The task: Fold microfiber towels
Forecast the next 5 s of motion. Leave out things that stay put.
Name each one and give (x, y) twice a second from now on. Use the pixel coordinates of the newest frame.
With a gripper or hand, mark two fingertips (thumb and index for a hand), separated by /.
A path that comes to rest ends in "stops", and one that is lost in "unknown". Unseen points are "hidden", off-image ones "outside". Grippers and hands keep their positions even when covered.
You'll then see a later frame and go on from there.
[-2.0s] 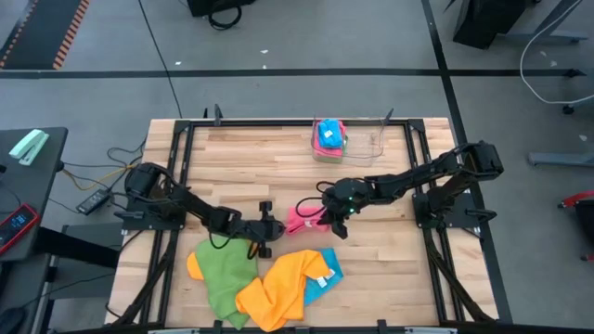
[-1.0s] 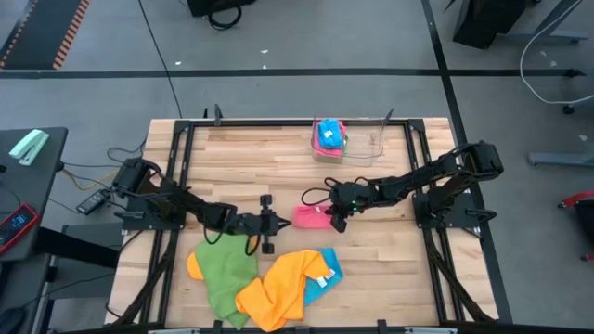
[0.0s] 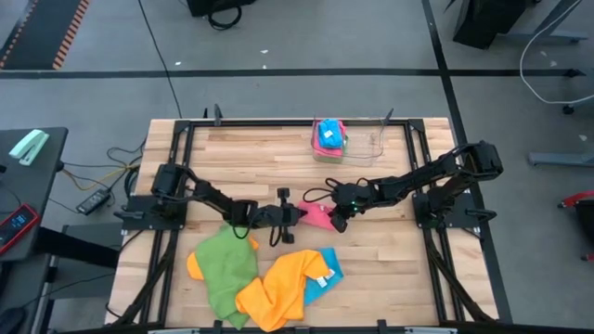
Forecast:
robot's left gripper: (307, 212)/(307, 213) (305, 207)/(305, 208) (304, 208)/(304, 208) (304, 208)/(304, 208) (304, 208)/(304, 208) (303, 207)/(303, 208) (303, 211)/(303, 212) (305, 213)/(305, 217) (309, 219)/(309, 225) (313, 217)/(310, 228) (316, 209)/(312, 220)
robot's right gripper: (329, 215)/(329, 215) (330, 220)/(332, 214) (328, 204)/(330, 195) (313, 212)/(315, 199) (326, 214)/(329, 202) (331, 219)/(335, 207) (335, 216)/(340, 205) stops

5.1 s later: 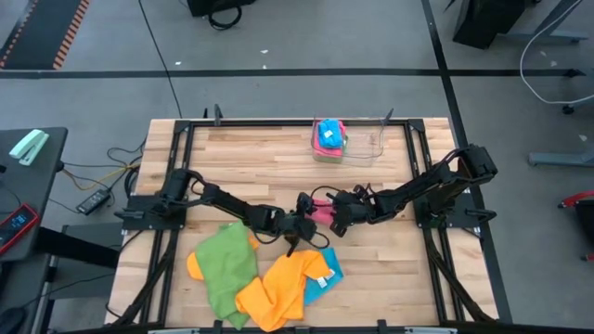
robot's left gripper: (315, 210)/(311, 220) (314, 207)/(308, 217) (311, 205)/(306, 211) (309, 204)/(308, 207) (311, 205)/(310, 207) (309, 209)/(308, 211) stops
robot's right gripper: (332, 214)/(338, 203) (331, 214)/(337, 204) (330, 214)/(337, 204) (328, 215)/(334, 204) (333, 213)/(338, 201) (321, 229)/(325, 214) (314, 230)/(320, 213) (317, 229)/(322, 217) (307, 230)/(313, 213) (311, 223)/(318, 207) (316, 222)/(322, 209)

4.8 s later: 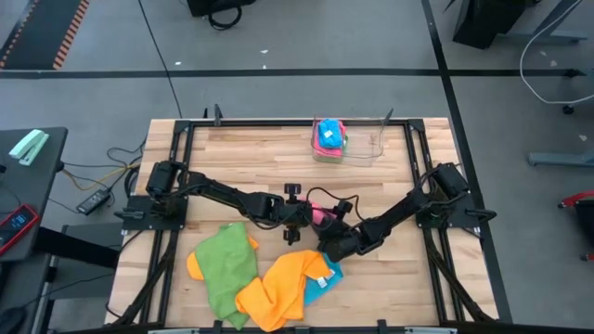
pink microfiber towel: (313, 211) (313, 211) (315, 212) (315, 214) (314, 214) (312, 215) (314, 215) (315, 217) (315, 219) (321, 216) (332, 200)
robot's left gripper: (305, 208)/(305, 210) (305, 208)/(304, 210) (305, 208)/(302, 217) (313, 214)/(311, 228) (315, 209)/(313, 221) (318, 210)/(313, 226) (314, 203)/(310, 216) (312, 205)/(310, 213) (312, 206)/(309, 217) (314, 209)/(314, 212) (320, 181)/(320, 183)
robot's right gripper: (315, 223)/(322, 208) (320, 219)/(323, 210) (321, 219)/(322, 217) (321, 218)/(322, 216) (320, 220)/(321, 218) (320, 220)/(320, 218) (319, 220)/(320, 218) (319, 221)/(320, 219) (320, 221)/(321, 219) (321, 226)/(322, 221) (344, 215)/(348, 206)

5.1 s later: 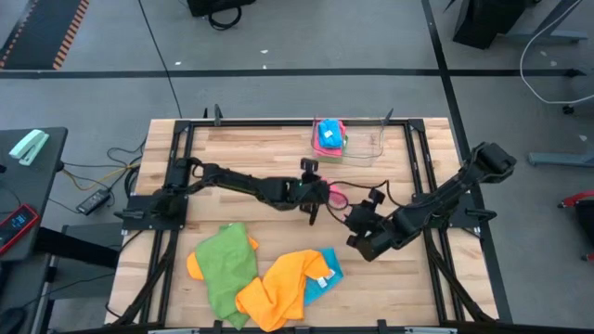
pink microfiber towel: (334, 196) (337, 163) (336, 157) (337, 146) (337, 139) (341, 140) (344, 146) (346, 149) stops
human hand: outside outside outside (311, 332)/(318, 329) (324, 332)/(332, 328) (307, 332)/(315, 330) outside outside outside outside outside
robot's left gripper: (320, 176)/(320, 178) (320, 146)/(320, 148) (323, 142)/(323, 144) (340, 133)/(339, 135) (344, 127)/(343, 129) (342, 123)/(341, 125) (334, 130)/(334, 132) (338, 135)/(338, 137) (339, 136)/(339, 138) (337, 137)/(337, 139) (332, 143)/(332, 151)
robot's right gripper: (345, 214)/(349, 205) (350, 209)/(355, 200) (354, 184)/(361, 173) (362, 173)/(371, 161) (360, 163)/(370, 151) (339, 163)/(348, 149) (335, 160)/(344, 144) (334, 157)/(344, 140) (336, 153)/(344, 139) (341, 147)/(343, 144) (345, 150)/(346, 148)

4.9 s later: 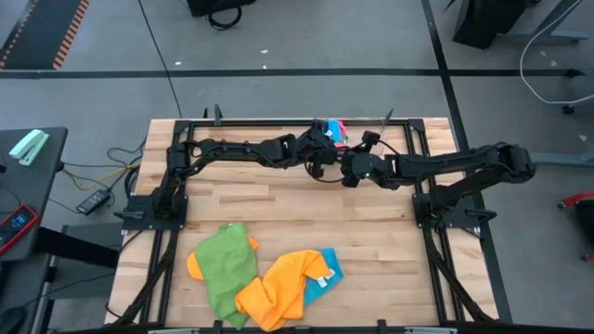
pink microfiber towel: (347, 150) (354, 143) (360, 140) (367, 139) (367, 139) (362, 140) (358, 141) (362, 141) (366, 142) stops
robot's left gripper: (333, 141)/(333, 147) (322, 147)/(322, 160) (318, 155)/(318, 163) (306, 161)/(307, 168) (291, 167)/(292, 173) (280, 169)/(281, 176) (277, 174)/(278, 180) stops
robot's right gripper: (344, 149)/(345, 148) (356, 146)/(357, 145) (369, 136)/(370, 134) (366, 130)/(367, 129) (367, 131)/(368, 129) (363, 129)/(364, 128) (360, 133)/(360, 132) (364, 134)/(364, 133) (367, 136)/(368, 134) (367, 139)/(367, 137) (366, 141)/(367, 139)

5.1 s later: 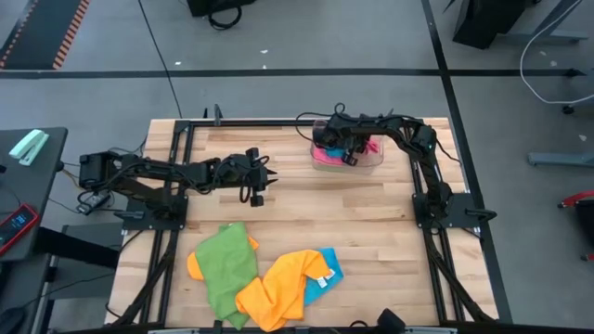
pink microfiber towel: (367, 145) (368, 143) (370, 142) (371, 143) (367, 156) (354, 199) (353, 208) (353, 216) (338, 218) (335, 224) (339, 224)
robot's left gripper: (277, 174)/(278, 180) (277, 174)/(278, 180) (277, 174)/(278, 180) (277, 175)/(278, 180) (277, 175)/(278, 180) (281, 189)/(280, 195) (283, 211)/(282, 216) (287, 220)/(285, 224) stops
robot's right gripper: (368, 143)/(369, 141) (371, 138)/(372, 135) (370, 140)/(370, 137) (370, 140)/(370, 138) (364, 153)/(364, 150) (355, 212)/(354, 210) (356, 235)/(354, 233) (361, 221)/(360, 219) (340, 220)/(340, 219) (343, 237)/(343, 237) (346, 231)/(347, 230)

